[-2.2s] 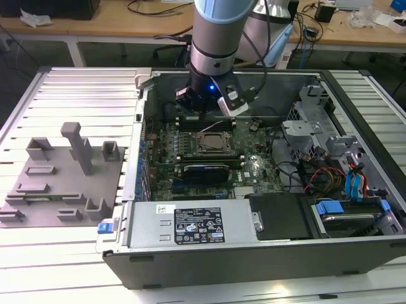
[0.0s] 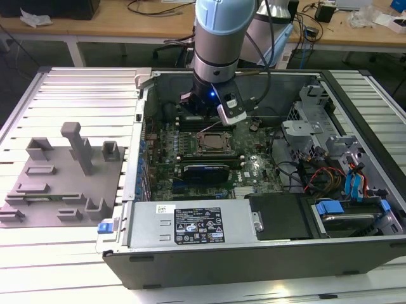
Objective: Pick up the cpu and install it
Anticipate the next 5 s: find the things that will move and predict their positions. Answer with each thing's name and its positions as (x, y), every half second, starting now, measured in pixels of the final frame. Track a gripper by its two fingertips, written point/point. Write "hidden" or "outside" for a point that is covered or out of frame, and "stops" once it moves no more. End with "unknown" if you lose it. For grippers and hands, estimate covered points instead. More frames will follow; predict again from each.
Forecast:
gripper: (206, 123)/(206, 123) (208, 124)/(208, 124) (209, 125)/(209, 125) (210, 125)/(209, 125) (211, 125)/(211, 125) (213, 126)/(213, 126) stops

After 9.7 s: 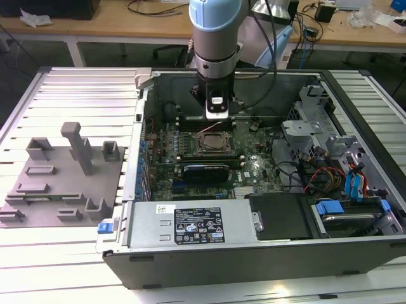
gripper: (217, 120)/(217, 120) (217, 117)/(217, 117) (217, 117)/(217, 117) (218, 119)/(218, 118) (218, 120)/(218, 120) (218, 124)/(218, 123) (217, 126)/(217, 126) stops

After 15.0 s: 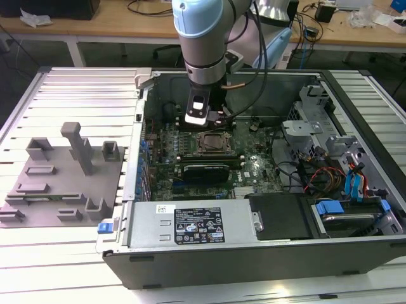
gripper: (215, 128)/(215, 128) (215, 127)/(215, 127) (215, 128)/(215, 127) (215, 129)/(215, 128) (216, 130)/(215, 130) (219, 131)/(219, 131) (221, 129)/(221, 129) (222, 124)/(222, 124) (222, 122)/(222, 122) stops

